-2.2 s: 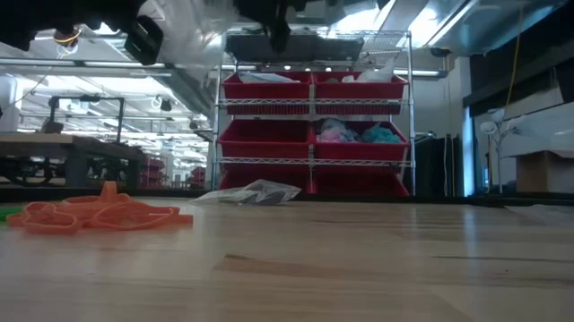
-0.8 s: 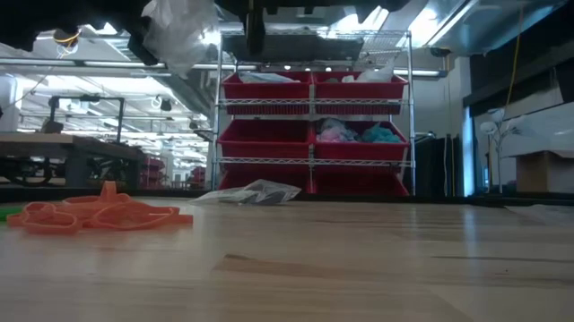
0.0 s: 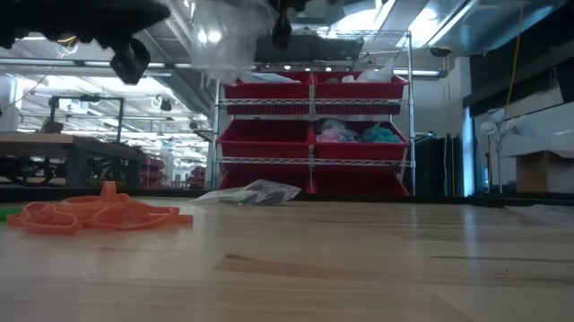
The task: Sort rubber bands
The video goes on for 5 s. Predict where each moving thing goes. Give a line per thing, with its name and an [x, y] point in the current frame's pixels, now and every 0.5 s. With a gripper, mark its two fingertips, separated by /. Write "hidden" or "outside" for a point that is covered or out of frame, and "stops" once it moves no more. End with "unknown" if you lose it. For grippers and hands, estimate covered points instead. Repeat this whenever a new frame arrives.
clear plastic bag: [230, 36] [224, 30] [219, 24] [217, 22] [218, 22] [216, 29] [188, 52] [188, 47] stops
robot's left gripper: [167, 12]/[167, 12] [178, 2]/outside outside outside outside outside [177, 18]/[177, 18] [175, 10]/[175, 10] stops
robot's right gripper: outside outside outside outside outside outside [234, 1]/[234, 1] [232, 24]/[234, 29] [235, 32]/[243, 42] stops

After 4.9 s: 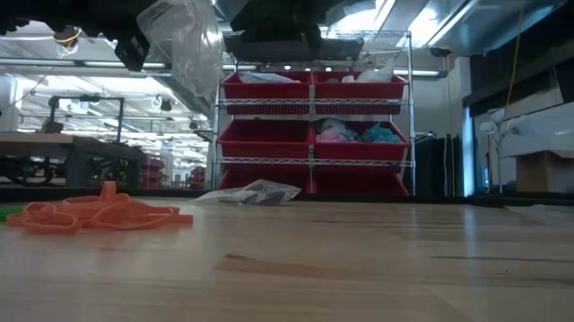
clear plastic bag: [187, 45] [188, 45] [185, 35] [181, 25] [179, 25] [168, 33] [187, 92] [201, 147] [181, 175] [191, 179] [180, 181]
robot's left gripper: [175, 12]/[175, 12] [176, 10]/[176, 10] outside outside outside outside outside [209, 48]/[204, 30] [206, 160]/[207, 155] [198, 175]/[200, 172] [201, 182]/[203, 178]
robot's right gripper: [233, 30]/[241, 40] [233, 30]/[241, 40] [224, 11]/[231, 23] outside outside [212, 21]/[212, 21] [252, 83]/[252, 83] [240, 151]/[240, 151] [229, 144]/[230, 145] [247, 161]/[260, 166] [251, 198]/[262, 203]

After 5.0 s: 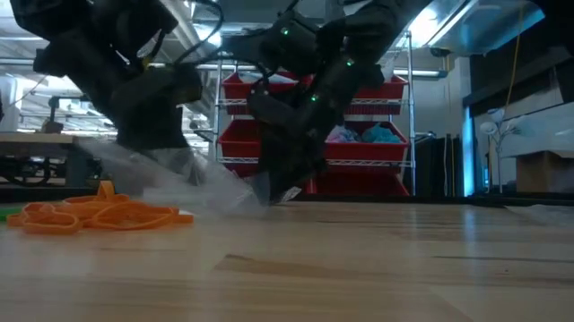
robot's left gripper: [200, 185]/[202, 181] [196, 201]/[198, 198] [196, 207]/[199, 204] [196, 207]/[199, 204] [197, 206]/[200, 203] [196, 207]/[198, 204] [195, 207]/[198, 204] [195, 207]/[198, 204] [196, 207]/[199, 204] [201, 204]/[204, 200] [203, 203]/[205, 199]
robot's right gripper: [250, 197]/[261, 202] [234, 172]/[244, 180] [237, 177]/[248, 182] [234, 183]/[245, 188] [235, 191]/[246, 195] [236, 189]/[248, 194] [238, 190]/[250, 195] [231, 185]/[241, 191] [225, 183]/[235, 190] [232, 195]/[242, 201] [242, 205]/[253, 209]

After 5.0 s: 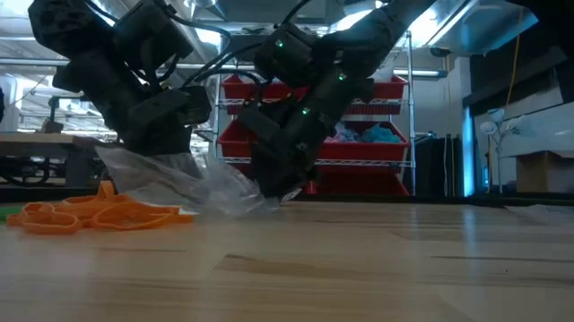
clear plastic bag: [187, 182] [185, 180] [180, 183] [176, 186] [180, 185] [175, 184] [174, 183] [170, 183] [164, 181] stops
robot's left gripper: [203, 203]/[205, 199] [218, 137]/[219, 133] [200, 175]/[198, 173] [205, 201]/[202, 199] [204, 228]/[199, 226] [201, 222]/[201, 222] [176, 151]/[176, 151] [135, 188]/[137, 184] [153, 199]/[158, 188] [156, 194]/[161, 179] [142, 186]/[146, 173]
robot's right gripper: [242, 205]/[253, 209] [244, 206]/[256, 210] [241, 204]/[253, 208] [241, 204]/[253, 208] [239, 203]/[251, 207] [240, 194]/[251, 198] [262, 120]/[272, 131] [284, 160]/[297, 170] [284, 204]/[297, 210] [237, 199]/[252, 210] [235, 202]/[250, 213]

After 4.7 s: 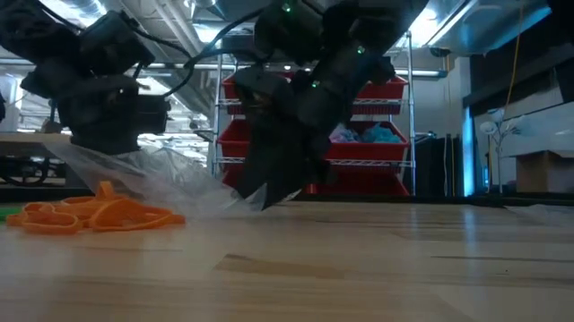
clear plastic bag: [160, 182] [160, 182] [178, 182] [189, 176] [215, 163] [245, 152] [252, 171] [244, 179] [239, 180] [240, 181] [233, 112]
robot's left gripper: [143, 201]/[144, 188] [134, 203]/[139, 193] [153, 211]/[154, 197] [166, 197]/[165, 197] [188, 128]/[188, 128] [199, 125]/[199, 125] [209, 139]/[209, 139] [209, 150]/[209, 150] [209, 150]/[209, 150] [209, 152]/[211, 147] [200, 79]/[197, 59]
robot's right gripper: [236, 199]/[252, 210] [235, 202]/[250, 212] [235, 202]/[250, 212] [232, 190]/[246, 202] [265, 56]/[272, 73] [243, 126]/[259, 137] [234, 162]/[263, 173] [234, 192]/[255, 198] [234, 204]/[244, 206] [238, 205]/[238, 205] [232, 162]/[232, 162]

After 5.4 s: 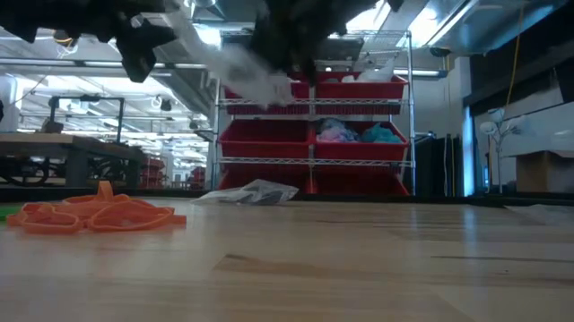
clear plastic bag: [228, 57] [239, 7] hidden hidden hidden hidden hidden hidden hidden hidden hidden
robot's left gripper: [184, 33]/[177, 12] outside outside outside outside outside outside outside outside outside outside
robot's right gripper: [230, 78]/[230, 78] outside outside outside outside outside outside outside outside outside outside

